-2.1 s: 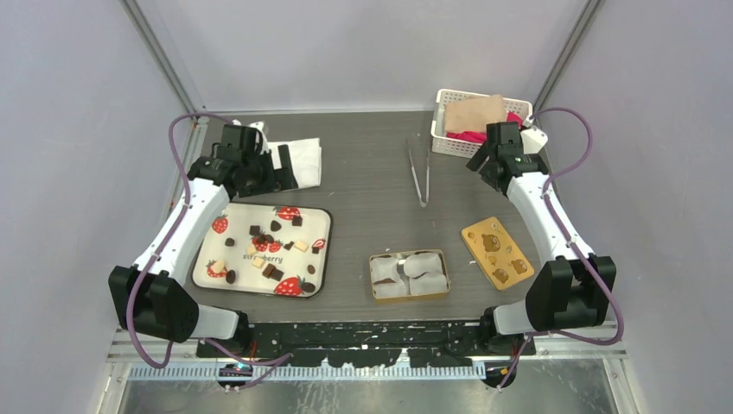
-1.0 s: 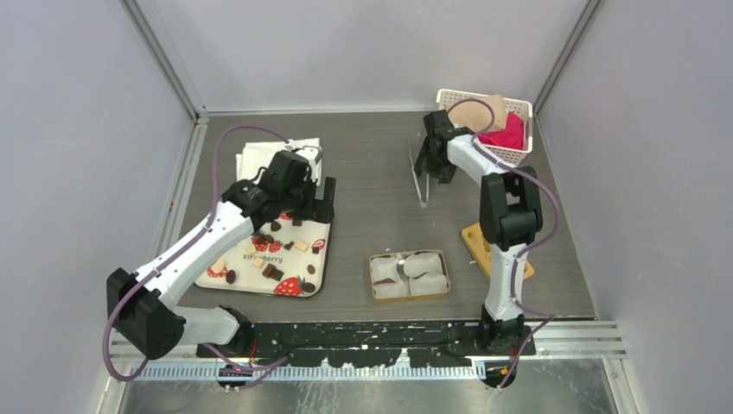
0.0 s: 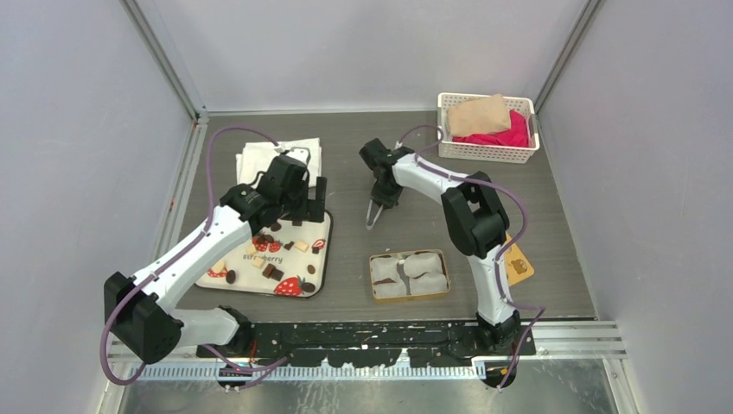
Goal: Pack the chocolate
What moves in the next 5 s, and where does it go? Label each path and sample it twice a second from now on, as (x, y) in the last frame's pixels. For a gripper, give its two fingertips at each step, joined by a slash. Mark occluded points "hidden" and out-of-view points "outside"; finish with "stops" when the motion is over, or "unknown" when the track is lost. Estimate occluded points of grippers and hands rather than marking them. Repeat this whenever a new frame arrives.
metal tongs: (380, 197) (365, 196) (365, 196) (363, 191) (363, 191) (363, 191) (340, 200) (296, 232) (284, 252) (287, 247) (288, 246)
robot's left gripper: (287, 207)/(322, 211) (293, 204)/(328, 208) (337, 204)/(365, 215) (346, 198)/(365, 204) (355, 193)/(372, 198) (363, 194)/(368, 195) (342, 190)/(347, 192) (289, 236)/(295, 238) (280, 252)/(289, 254) (279, 250)/(296, 252) (278, 248)/(297, 250)
robot's right gripper: (382, 205)/(387, 207) (389, 170)/(421, 183) (457, 195)/(491, 212) (461, 201)/(494, 219) (459, 204)/(493, 221) (457, 203)/(490, 220) (455, 201)/(488, 218) (448, 192)/(481, 208) (440, 189)/(472, 204) stops

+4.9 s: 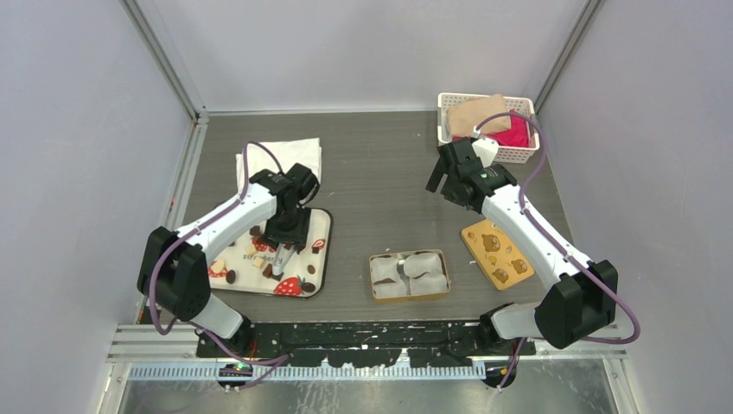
metal tongs: (287, 246) (288, 245) (288, 243) (300, 243) (348, 264) (383, 267) (389, 271) (389, 269) (381, 262) (353, 252) (293, 258)
dark square chocolate: hidden hidden hidden hidden (377, 236) hidden hidden hidden (420, 270) stops
robot's left gripper: (278, 249)/(297, 251) (284, 246)/(295, 247) (282, 240)/(294, 241) (294, 241)/(305, 244) (353, 262)/(360, 270) (385, 264)/(391, 273) (386, 267)/(391, 277) (386, 264)/(393, 276) (390, 262)/(393, 267) (355, 247)/(360, 252) (279, 262)/(286, 263)
robot's right gripper: (437, 187)/(470, 201) (437, 187)/(470, 201) (437, 187)/(470, 201) (439, 187)/(472, 202) (473, 188)/(501, 211) (478, 192)/(507, 217) (478, 196)/(507, 220) (478, 196)/(507, 221) (477, 197)/(506, 221) (475, 198)/(503, 223) (467, 195)/(495, 219)

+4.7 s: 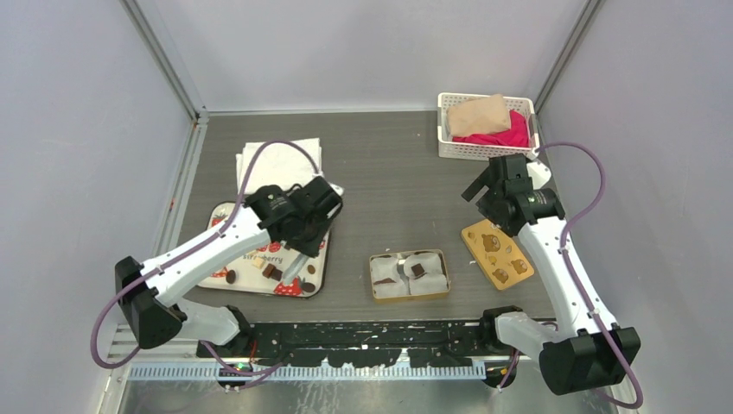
metal tongs: (306, 252) (281, 264) (291, 264) (299, 263) (298, 262) (299, 265) (299, 270) (300, 270) (298, 266) (302, 258) (328, 274)
robot's left gripper: (308, 249)/(314, 252) (276, 267)/(283, 267) (287, 276)/(299, 276) (293, 273)/(309, 272) (290, 269)/(306, 267) (291, 266)/(307, 264) (292, 272)/(307, 271) (293, 272)/(305, 272) (290, 267)/(301, 267) (295, 255)/(306, 257) (339, 273)/(347, 281)

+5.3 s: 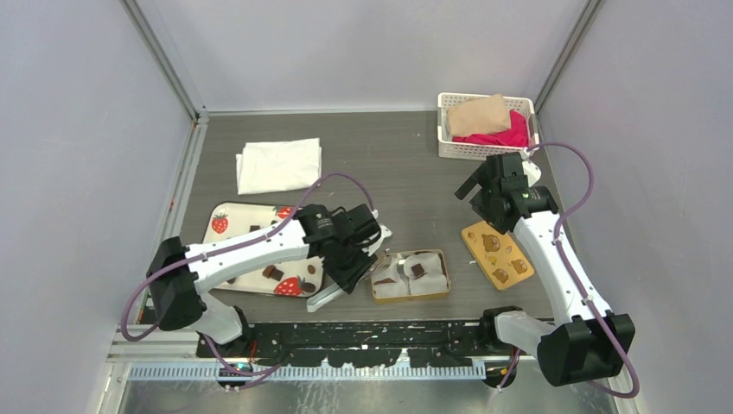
metal tongs: (346, 285) (348, 286) (349, 285) (349, 283) (322, 288) (295, 294) (269, 301) (266, 311) (275, 305) (277, 305) (280, 301)
robot's left gripper: (343, 282)/(350, 289) (345, 282)/(353, 290) (345, 281)/(353, 289) (347, 282)/(351, 286) (328, 268)/(333, 271) (282, 278)/(288, 278) (265, 303)/(272, 301) (266, 314)/(272, 313) (271, 310)/(284, 308) (270, 306)/(287, 304) (272, 300)/(290, 298)

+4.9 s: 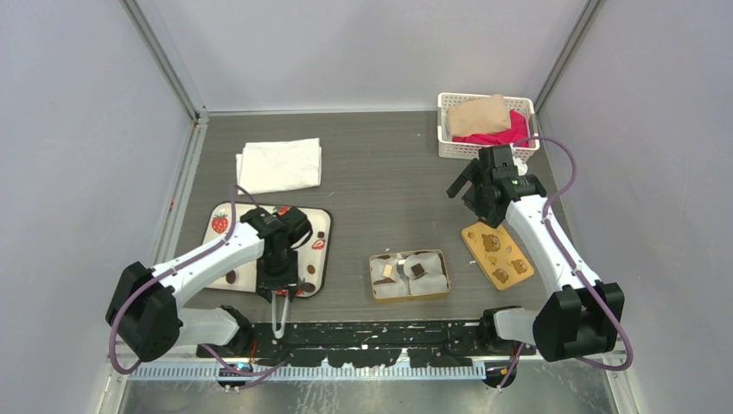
metal tongs: (279, 301) (286, 302) (288, 304) (288, 306) (288, 308) (293, 289) (303, 257) (361, 209) stops
robot's left gripper: (272, 300)/(289, 298) (280, 294)/(292, 293) (281, 295)/(296, 294) (284, 295)/(299, 294) (291, 295)/(299, 295) (292, 293)/(293, 293) (305, 250)/(307, 251) (371, 201)/(371, 202) (358, 194)/(380, 200) (340, 209)/(365, 215) (344, 213)/(363, 217)
robot's right gripper: (453, 196)/(480, 217) (453, 195)/(480, 217) (453, 196)/(480, 217) (452, 196)/(480, 217) (452, 195)/(479, 216) (452, 193)/(479, 214) (452, 193)/(479, 214) (461, 191)/(490, 214) (467, 197)/(496, 220) stops

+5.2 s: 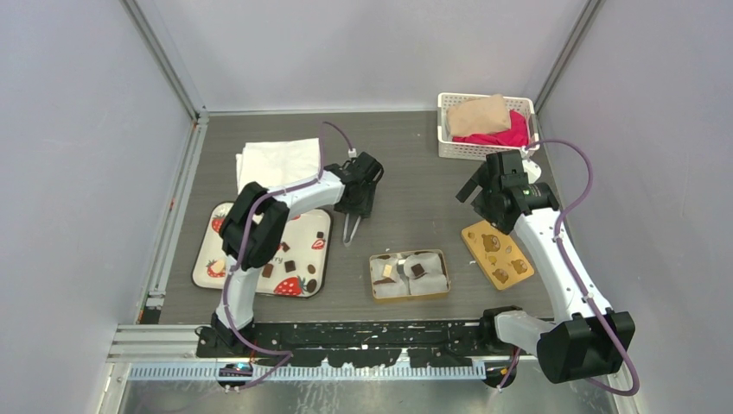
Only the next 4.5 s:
metal tongs: (356, 209) (353, 202) (318, 227) (283, 276) (285, 296) (286, 308) (287, 312) (286, 312) (284, 310) (286, 302)
dark oval chocolate: (312, 285) (312, 285) (312, 285) (312, 285) (312, 285) (312, 285) (311, 285) (307, 284) hidden (308, 269)
robot's left gripper: (347, 212)/(363, 215) (357, 206)/(359, 206) (315, 217)/(320, 218) (277, 285)/(283, 285) (281, 302)/(288, 304) (281, 311)/(292, 313) (281, 314)/(293, 316) (282, 314)/(295, 317) (277, 313)/(291, 316) (279, 311)/(288, 313)

